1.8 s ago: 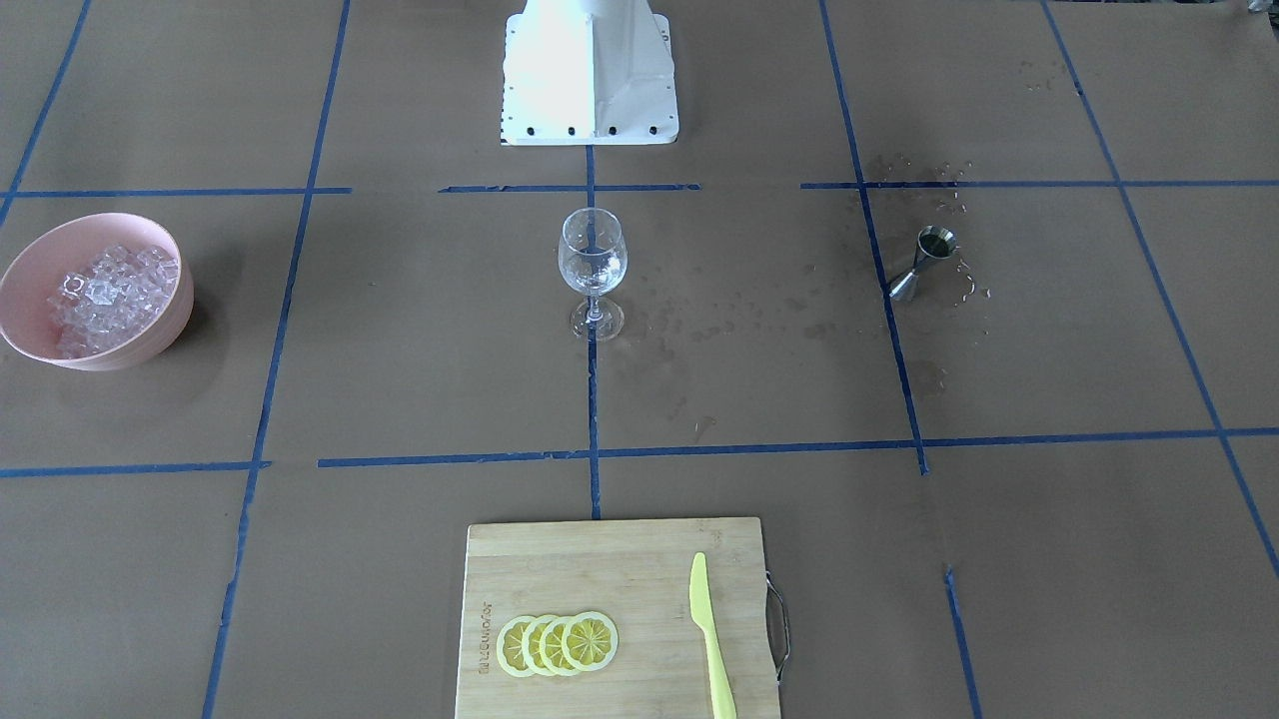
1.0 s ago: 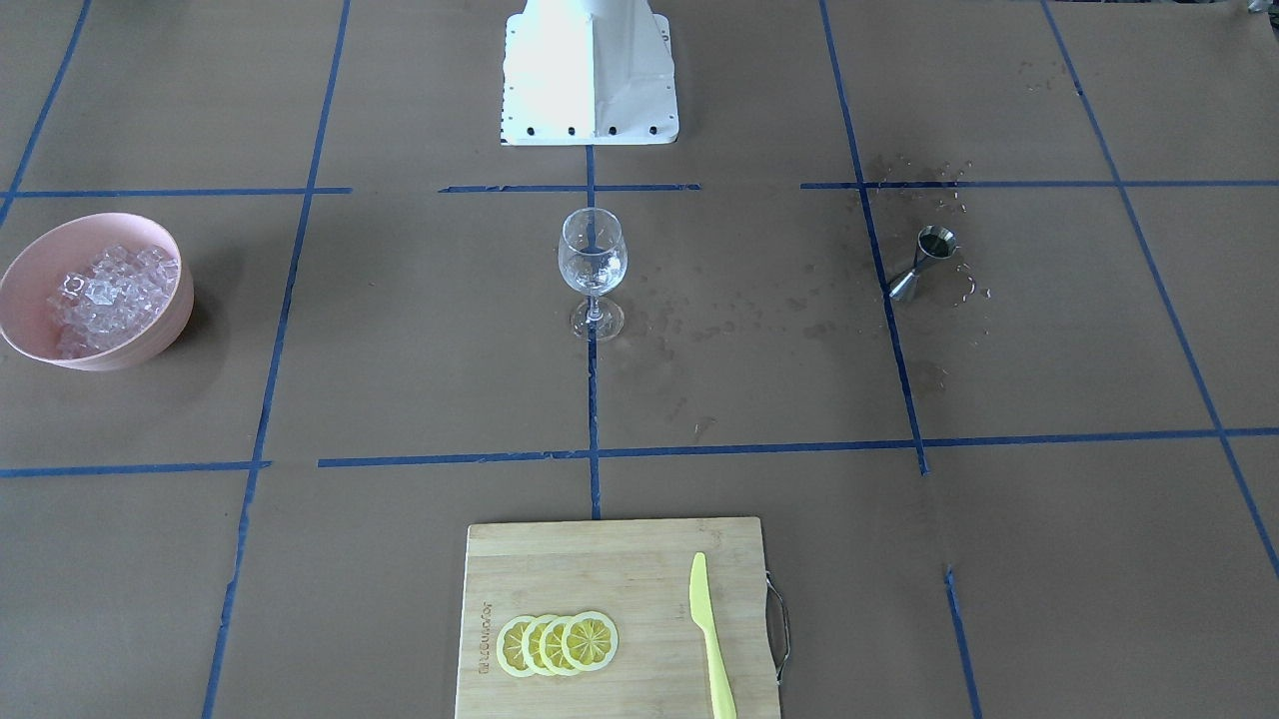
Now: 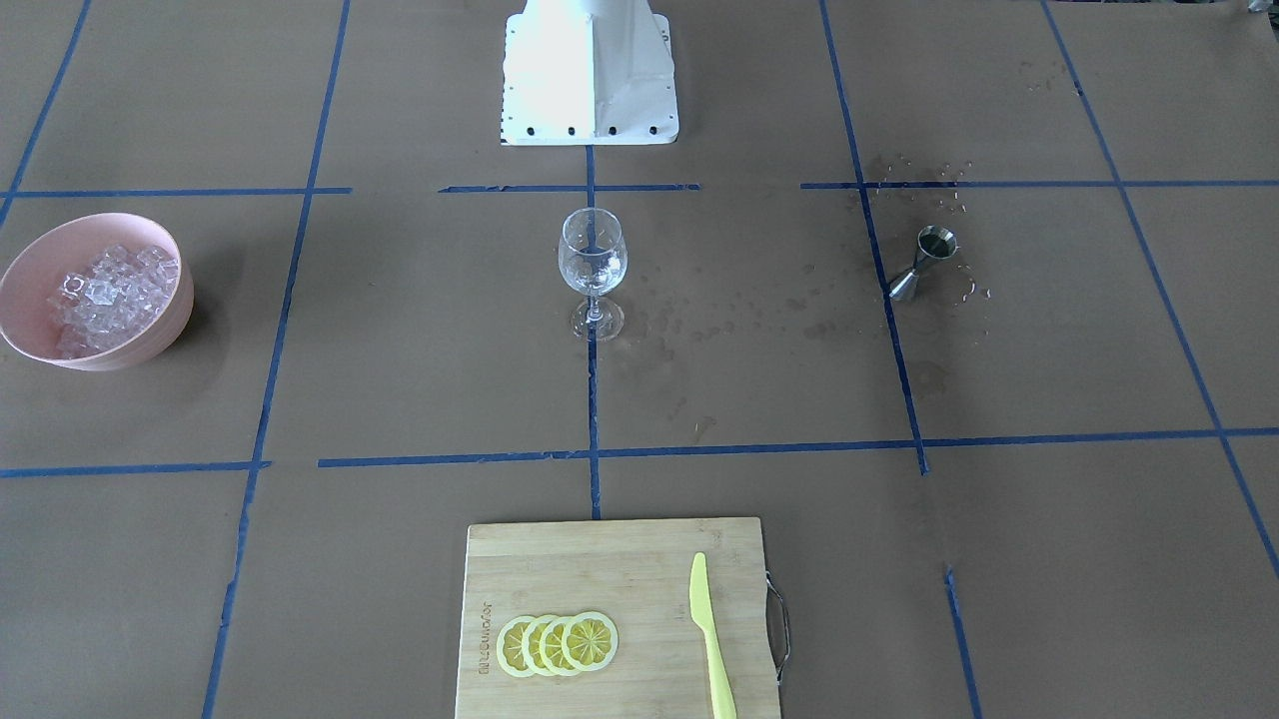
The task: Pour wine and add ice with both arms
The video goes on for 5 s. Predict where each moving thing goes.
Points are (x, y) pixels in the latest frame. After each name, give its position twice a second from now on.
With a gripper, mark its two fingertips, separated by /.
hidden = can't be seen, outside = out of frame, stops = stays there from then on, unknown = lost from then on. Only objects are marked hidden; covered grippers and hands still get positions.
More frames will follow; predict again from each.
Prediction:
robot's left gripper: outside outside/(1250, 282) (1209, 307)/(1119, 268) (1087, 311)/(1005, 283) (1006, 289)/(931, 267) (969, 272)/(900, 254) (963, 270)/(896, 254) (958, 268)/(893, 254) (957, 274)/(898, 262) (939, 281)/(910, 275) (933, 279)/(904, 273)

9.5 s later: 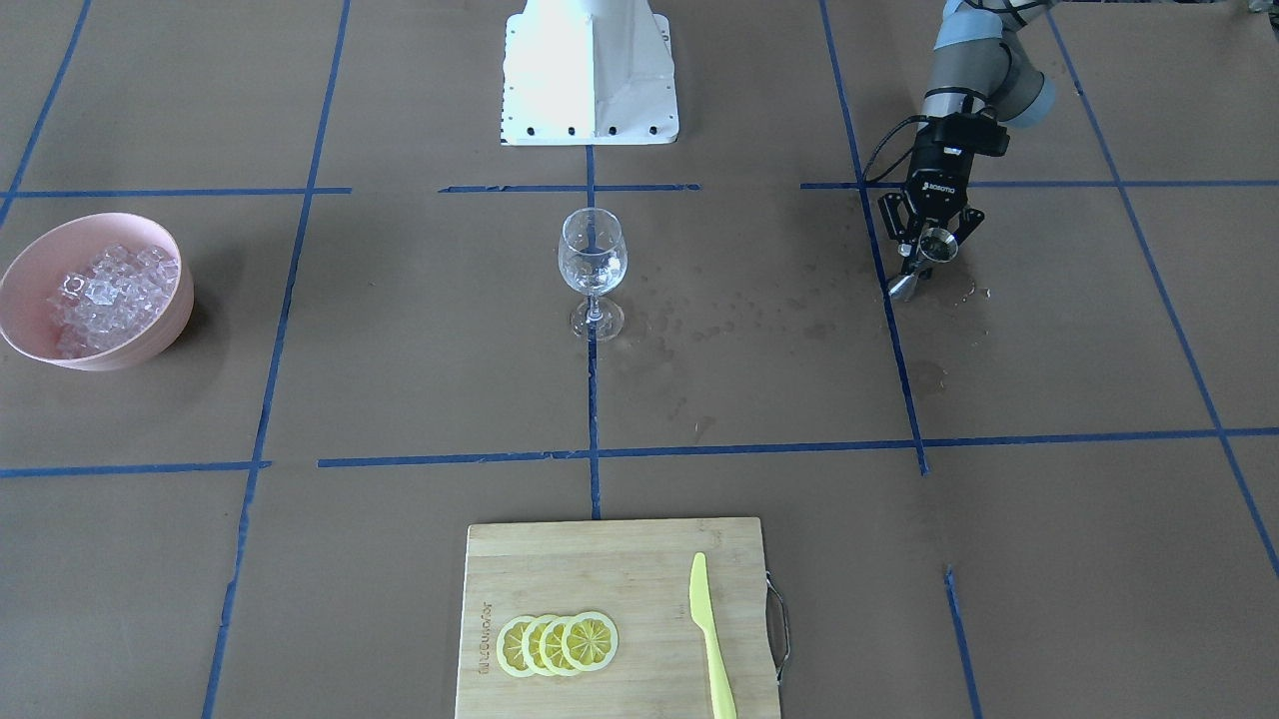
steel jigger: (923, 262) (926, 262) (908, 254) (878, 242) (826, 237) (749, 241) (703, 237) (675, 235) (660, 238) stops
robot's left gripper: (926, 280)/(907, 276) (920, 280)/(905, 277) (935, 266)/(919, 261) (901, 260)/(883, 255) (841, 259)/(823, 255) (764, 263)/(746, 261) (696, 258)/(679, 256) (669, 260)/(654, 258) (663, 259)/(650, 259) (670, 257)/(659, 259) (678, 253)/(669, 257)

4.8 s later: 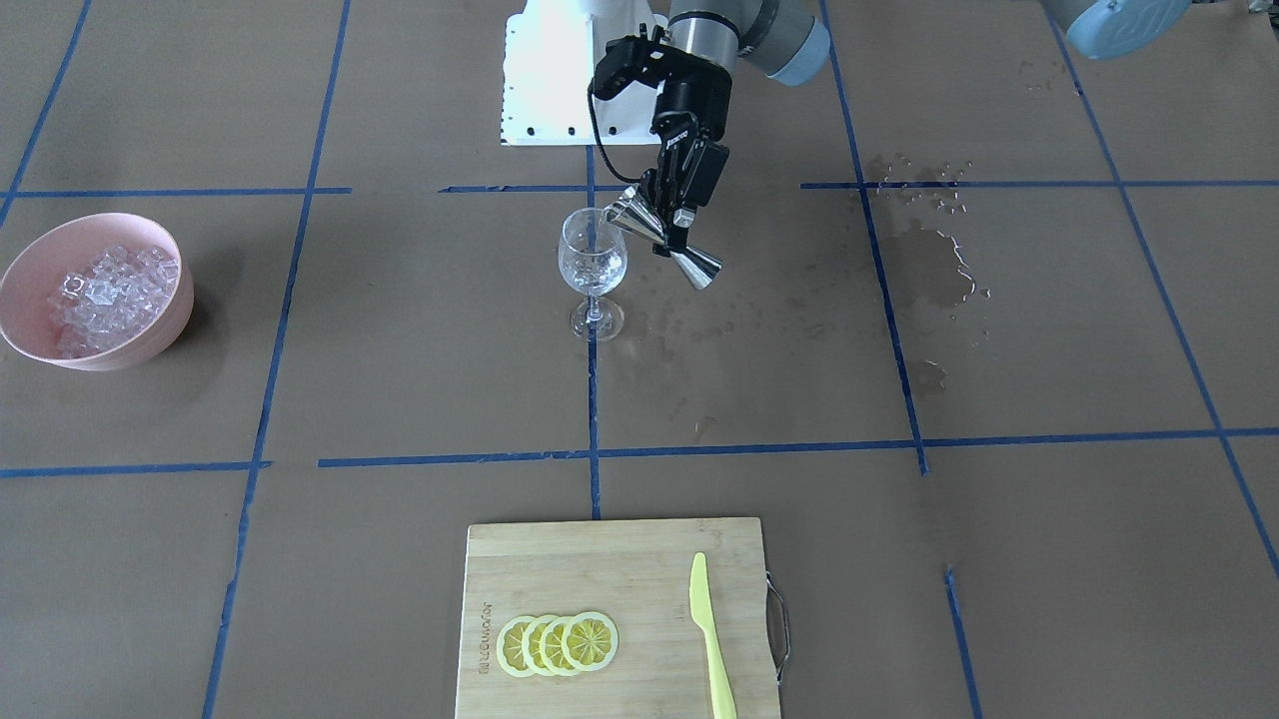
steel jigger: (661, 238) (661, 238) (661, 238) (659, 236) (649, 231) (661, 218) (685, 201) (710, 183) (790, 188) (875, 194) (909, 211)
robot's left gripper: (675, 255)/(665, 258) (677, 252)/(669, 257) (678, 251)/(673, 257) (666, 251)/(664, 258) (654, 246)/(653, 253) (651, 231)/(648, 238) (666, 188)/(659, 197) (717, 194)/(706, 202) (821, 209)/(807, 214) (920, 213)/(904, 216) (924, 221)/(907, 218)

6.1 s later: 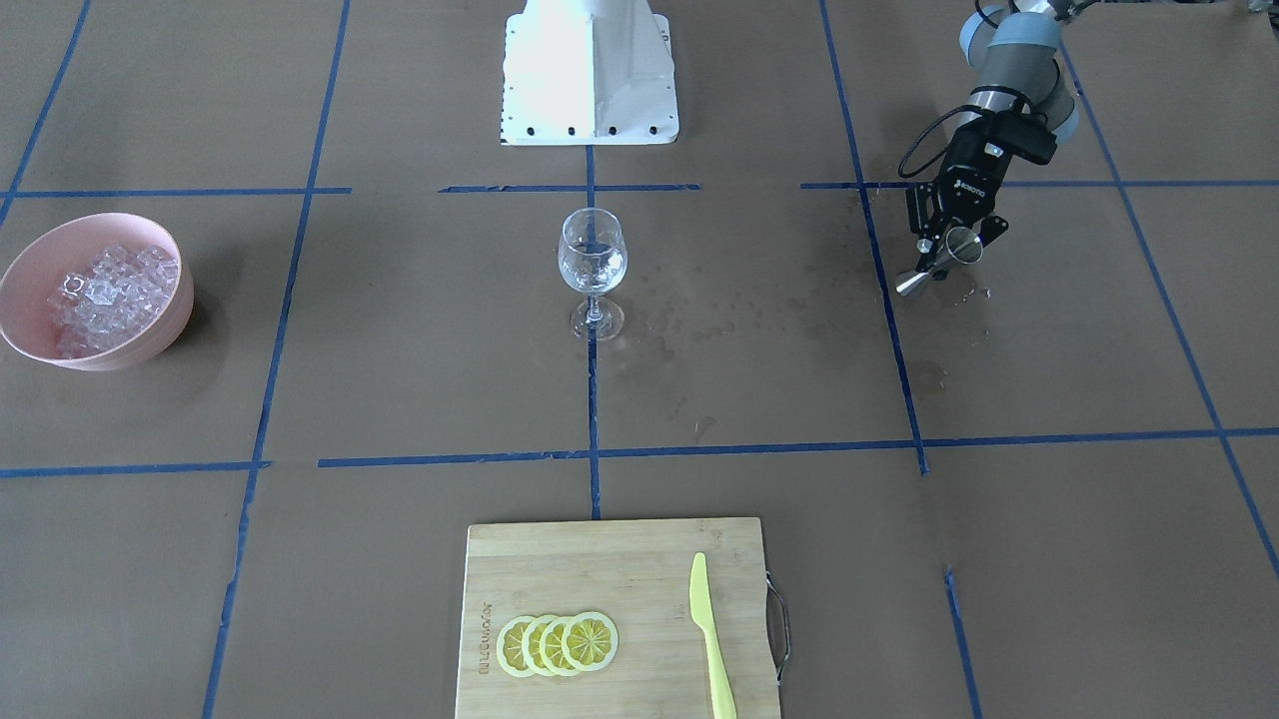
robot's left gripper: (936, 282)/(923, 276) (939, 294)/(925, 289) (939, 294)/(924, 289) (936, 293)/(921, 288) (935, 293)/(920, 288) (934, 293)/(920, 288) (934, 293)/(919, 288) (932, 292)/(917, 287) (933, 293)/(917, 287) (939, 293)/(912, 284) (975, 288)/(909, 268)

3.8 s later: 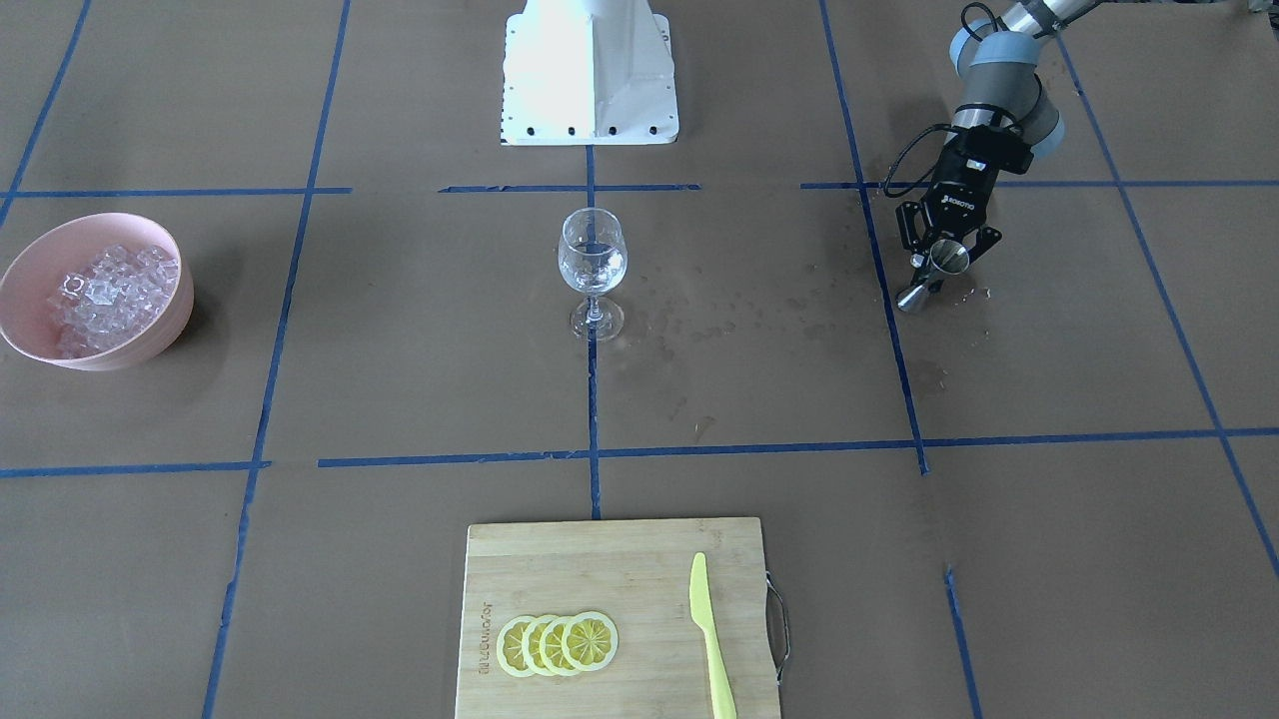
robot's left gripper: (932, 292)/(917, 288) (934, 293)/(915, 287) (960, 291)/(904, 274) (994, 278)/(925, 260) (1019, 247)/(943, 225) (1140, 284)/(1042, 264) outside outside outside outside outside
robot's right gripper: outside outside outside outside outside outside outside outside outside outside (42, 252)/outside

